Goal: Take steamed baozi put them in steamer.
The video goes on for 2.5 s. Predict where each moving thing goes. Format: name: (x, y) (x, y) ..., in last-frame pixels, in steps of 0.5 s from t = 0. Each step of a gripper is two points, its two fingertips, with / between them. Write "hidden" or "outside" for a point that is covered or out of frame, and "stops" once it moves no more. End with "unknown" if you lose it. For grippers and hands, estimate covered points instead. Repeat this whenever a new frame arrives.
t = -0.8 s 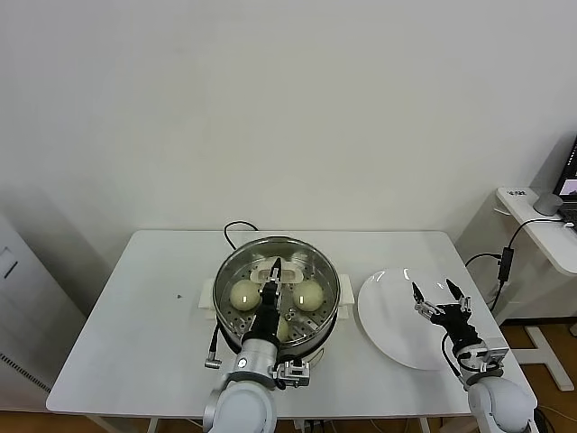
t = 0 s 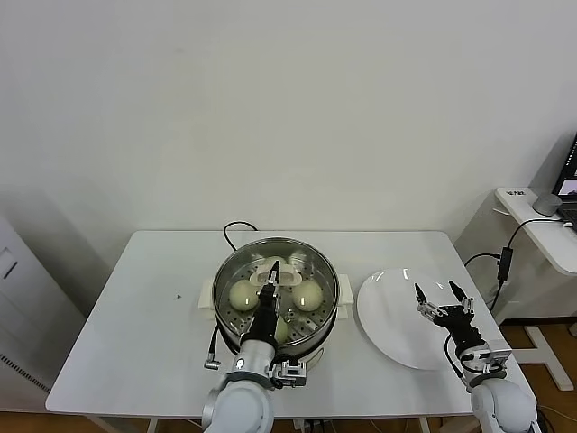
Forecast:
robot's left gripper: (288, 249)/(288, 251) (286, 249)/(290, 263) (248, 205)/(283, 235) (164, 221)/(204, 228) (149, 266)/(185, 267) (143, 282)/(178, 282)
robot's right gripper: (460, 272)/(427, 273) (457, 272)/(424, 273) (457, 269)/(425, 270) (463, 271)/(429, 273) (462, 280)/(428, 281) (462, 284)/(428, 285)

